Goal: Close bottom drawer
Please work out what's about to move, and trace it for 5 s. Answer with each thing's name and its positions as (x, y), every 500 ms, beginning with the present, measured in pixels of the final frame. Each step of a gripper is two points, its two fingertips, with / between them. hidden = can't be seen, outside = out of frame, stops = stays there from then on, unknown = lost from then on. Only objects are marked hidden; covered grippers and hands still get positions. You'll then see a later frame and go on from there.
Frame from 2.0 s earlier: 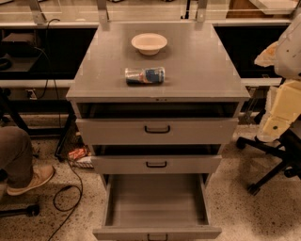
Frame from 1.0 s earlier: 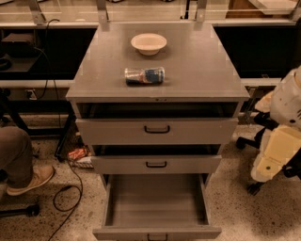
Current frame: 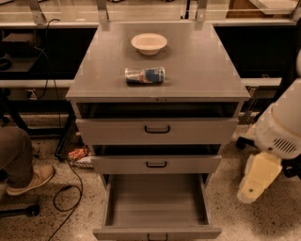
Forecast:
robot gripper with yellow fingers: (244, 200)/(247, 134) (225, 218)/(228, 178) (206, 237)/(209, 222) (204, 238)/(206, 227) (201, 239)/(203, 231) (202, 238)/(203, 233) (208, 234)/(208, 230) (210, 236)/(209, 232) (213, 239)/(212, 236) (214, 239)/(212, 237) (210, 239)/(208, 239)

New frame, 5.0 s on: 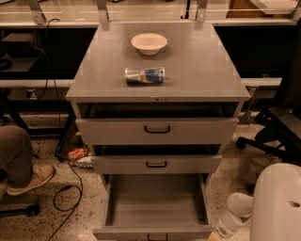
grey drawer with black handle: (157, 206) (157, 206) (157, 206) (156, 198) (156, 195) (156, 195) (156, 195) (156, 195) (156, 193) (156, 189) (156, 185)
robot gripper with yellow fingers: (210, 239)/(208, 239) (209, 239)/(207, 239) (208, 239)/(206, 239) (206, 239)/(204, 237) (206, 239)/(203, 238) (206, 239)/(203, 239) (207, 239)/(204, 239) (207, 239)/(204, 238) (202, 237)/(200, 234) (195, 232)/(193, 228) (189, 226)/(186, 221)

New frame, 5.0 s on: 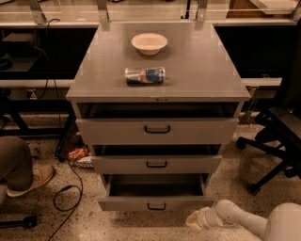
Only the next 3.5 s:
grey drawer with black handle: (156, 185) (156, 185) (156, 183) (156, 180) (155, 177) (155, 174) stops
robot gripper with yellow fingers: (189, 226)/(186, 221) (189, 222)/(186, 217) (187, 211)/(185, 207) (186, 208)/(183, 204) (184, 201)/(181, 197) (182, 195)/(180, 191) (182, 194)/(181, 190) (183, 197)/(182, 193)

